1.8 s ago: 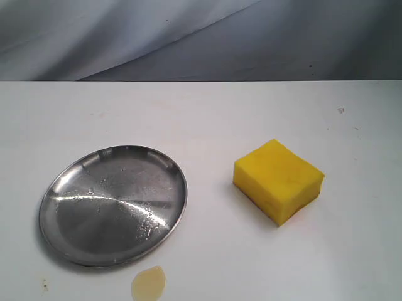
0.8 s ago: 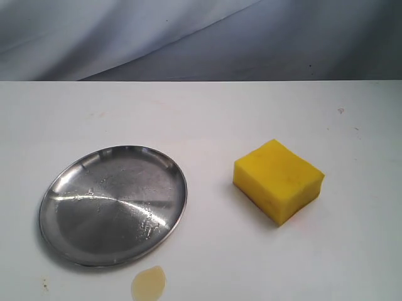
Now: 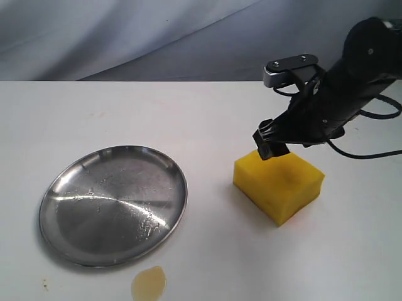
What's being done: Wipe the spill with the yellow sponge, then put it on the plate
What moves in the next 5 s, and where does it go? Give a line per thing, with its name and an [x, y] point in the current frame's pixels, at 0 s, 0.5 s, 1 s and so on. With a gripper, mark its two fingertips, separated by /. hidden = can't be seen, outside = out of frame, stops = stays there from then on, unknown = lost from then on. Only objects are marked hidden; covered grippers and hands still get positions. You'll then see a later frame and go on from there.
yellow sponge: [278, 181] [278, 181] [278, 182] [212, 225] [155, 261] [140, 274] [125, 287] [175, 265] [112, 281] [149, 271] [218, 250]
round metal plate: [114, 206] [114, 206] [114, 206] [114, 206] [114, 206] [114, 206] [114, 206] [116, 193] [117, 189] stops
robot's right gripper: [262, 156]/[299, 145] [271, 175]/[308, 160] [281, 181]/[288, 178] [263, 174]/[269, 170] [140, 266]/[147, 258] outside [112, 300]/[117, 293] [198, 246]/[203, 242] [91, 296]/[96, 290] [167, 271]/[171, 266] [240, 241]/[244, 237]

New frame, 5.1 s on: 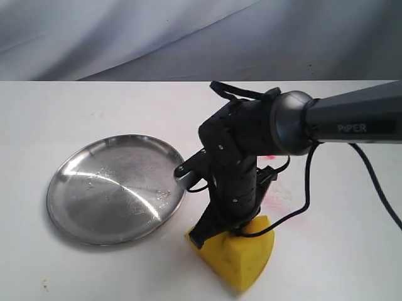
yellow sponge: [232, 246] [126, 300] [110, 299] [139, 277] [198, 242] [135, 295] [161, 268] [241, 212] [303, 234] [228, 254] [140, 211]
round metal plate: [117, 189] [117, 189] [117, 189] [120, 185] [124, 178] stops
robot's right gripper: [233, 247]/[237, 243] outside outside [179, 250]/[183, 247] [200, 243]/[204, 241] outside [144, 272]/[148, 268] [253, 204]/[256, 203] [306, 227]/[310, 225] outside [125, 183]/[129, 181]

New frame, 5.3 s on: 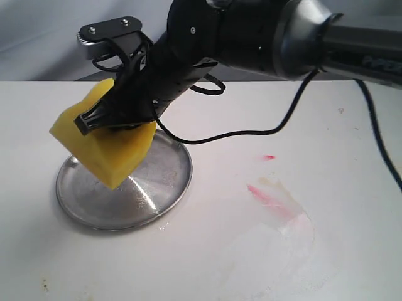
yellow sponge: [105, 134] [138, 150] [127, 148] [133, 168] stops
robot's right gripper: [109, 125]/[114, 123] [134, 142]/[148, 138] [124, 138]/[161, 129] [127, 137]/[162, 129] [174, 134]/[174, 134] [253, 152]/[253, 152] outside outside outside stops

